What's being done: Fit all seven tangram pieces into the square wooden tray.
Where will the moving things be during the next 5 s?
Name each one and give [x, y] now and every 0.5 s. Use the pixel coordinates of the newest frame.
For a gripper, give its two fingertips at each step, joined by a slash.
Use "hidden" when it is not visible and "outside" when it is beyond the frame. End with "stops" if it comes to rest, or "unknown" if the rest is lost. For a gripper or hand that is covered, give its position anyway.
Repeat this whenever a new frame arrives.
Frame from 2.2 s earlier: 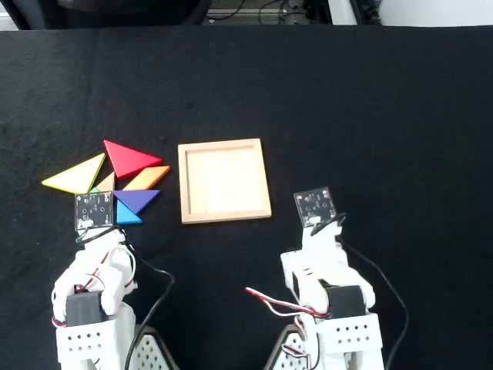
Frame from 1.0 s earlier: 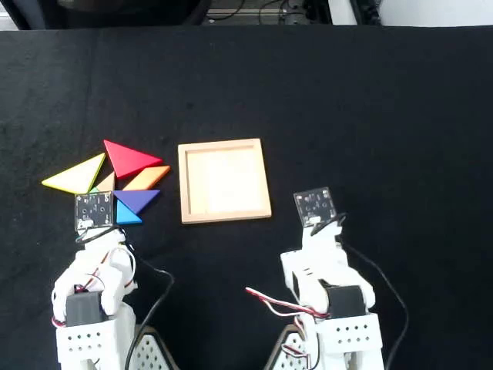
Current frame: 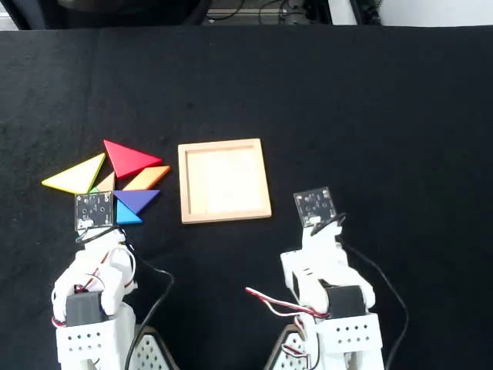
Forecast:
left gripper: [110, 233]/[105, 233] [110, 233]/[105, 233] [110, 233]/[105, 233] [110, 233]/[105, 233] [110, 233]/[105, 233] [108, 231]/[102, 231] [103, 228]/[98, 229] [86, 218]/[80, 220] [59, 196]/[53, 199] [52, 193]/[46, 195] [54, 175]/[45, 178]
right gripper: [301, 231]/[307, 230] [301, 231]/[307, 230] [301, 231]/[307, 230] [301, 231]/[307, 230] [301, 231]/[307, 230] [301, 231]/[306, 230] [301, 230]/[306, 229] [297, 224]/[302, 223] [291, 200]/[297, 198] [304, 170]/[310, 169] [315, 156]/[321, 154]

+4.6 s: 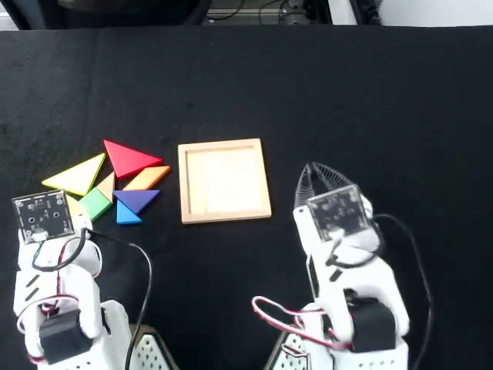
large yellow triangle: [78, 177] [78, 177] [78, 177] [78, 177] [78, 177] [78, 177] [78, 177] [78, 177] [78, 177] [76, 172] [77, 166]
left gripper: [51, 193]/[45, 195] [55, 171]/[45, 173] [76, 160]/[50, 162] [76, 162]/[45, 163] [77, 170]/[47, 161] [87, 179]/[58, 163] [90, 189]/[65, 165] [83, 193]/[64, 169] [82, 193]/[65, 170] [80, 189]/[66, 164] [82, 185]/[67, 158]
right gripper: [307, 164]/[313, 163] [317, 154]/[323, 152] [305, 146]/[311, 145] [294, 163]/[300, 162] [285, 178]/[290, 176] [283, 181]/[288, 180] stops

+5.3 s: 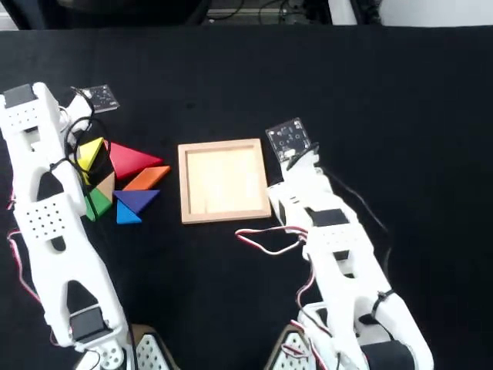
left gripper: [82, 182]/[68, 155] [78, 174]/[67, 151] [80, 176]/[69, 153] [83, 180]/[70, 156] [81, 181]/[68, 157] [80, 179]/[66, 155] [83, 165]/[62, 141] [78, 179]/[59, 150] [77, 181]/[60, 155] [79, 179]/[65, 155] [79, 178]/[65, 156]
right gripper: [282, 183]/[287, 182] [282, 183]/[287, 182] [282, 183]/[287, 182] [282, 183]/[287, 182] [282, 183]/[287, 182] [282, 183]/[287, 182] [282, 183]/[287, 182] [281, 184]/[286, 182] [273, 185]/[279, 183] stops

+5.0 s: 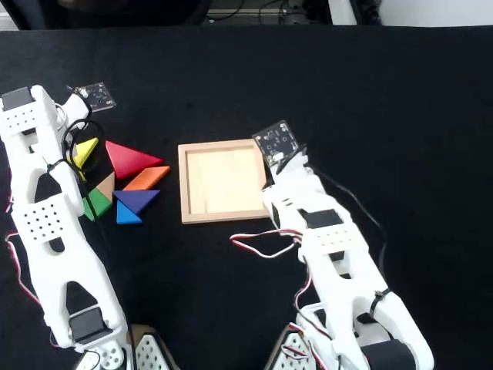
large yellow triangle: [75, 160] [74, 160] [73, 158] [75, 167] [75, 170] [75, 165] [75, 155] [88, 139] stops
green square: [94, 204] [94, 204] [94, 204] [94, 204] [94, 204] [94, 204] [94, 204] hidden [82, 237] stops
left gripper: [79, 178]/[65, 156] [77, 176]/[62, 153] [77, 175]/[64, 153] [79, 183]/[67, 160] [79, 185]/[68, 163] [79, 180]/[67, 158] [79, 171]/[65, 148] [98, 152]/[80, 133] [70, 132]/[49, 121] [83, 118]/[56, 117] [101, 121]/[71, 121]

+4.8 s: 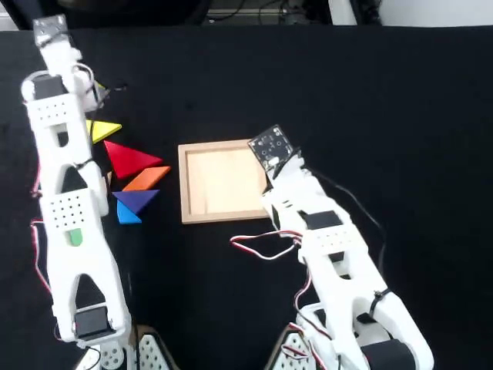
large yellow triangle: [88, 134] [87, 140] [75, 151] [44, 185] [31, 183] [30, 181] [35, 193] [38, 199] [37, 202] [34, 204] [35, 214]
large red triangle: [128, 159] [128, 162] [126, 166] [123, 168] stops
small tan triangle: [102, 187] hidden [102, 190] [99, 195] stops
left gripper: [99, 110]/[68, 116] [104, 137]/[77, 130] [91, 161]/[69, 144] [60, 195]/[35, 171] [22, 192]/[5, 175] [17, 179]/[0, 177] [39, 173]/[5, 189] [52, 178]/[9, 197] [58, 185]/[12, 202] [61, 190]/[14, 206] [55, 194]/[14, 205]

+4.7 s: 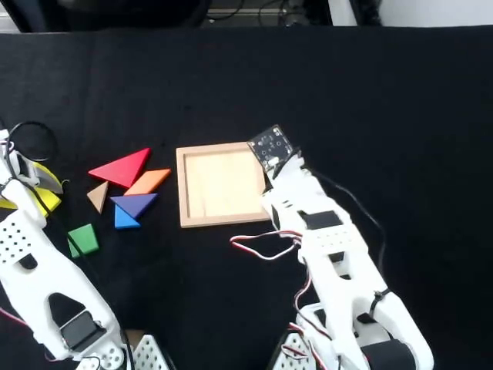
large yellow triangle: [32, 204] [37, 220] [42, 237] [42, 237] [42, 237] [44, 237] [45, 234] [39, 222] [27, 200] [70, 159] [143, 165]
left gripper: [62, 193]/[15, 208] [50, 195]/[12, 203] [39, 197]/[9, 197] [56, 247]/[25, 226] [60, 254]/[28, 230] [61, 253]/[32, 228] [62, 252]/[36, 225] [54, 241]/[32, 212] [40, 214]/[21, 192] [72, 181]/[61, 161] [149, 170]/[136, 164]
right gripper: [272, 187]/[277, 185] [272, 187]/[277, 185] [272, 187]/[277, 185] [272, 187]/[277, 185] [272, 187]/[277, 185] [272, 187]/[277, 185] [272, 187]/[277, 185] [272, 187]/[277, 185] [272, 187]/[277, 185] [274, 185]/[279, 183] [316, 174]/[322, 173]

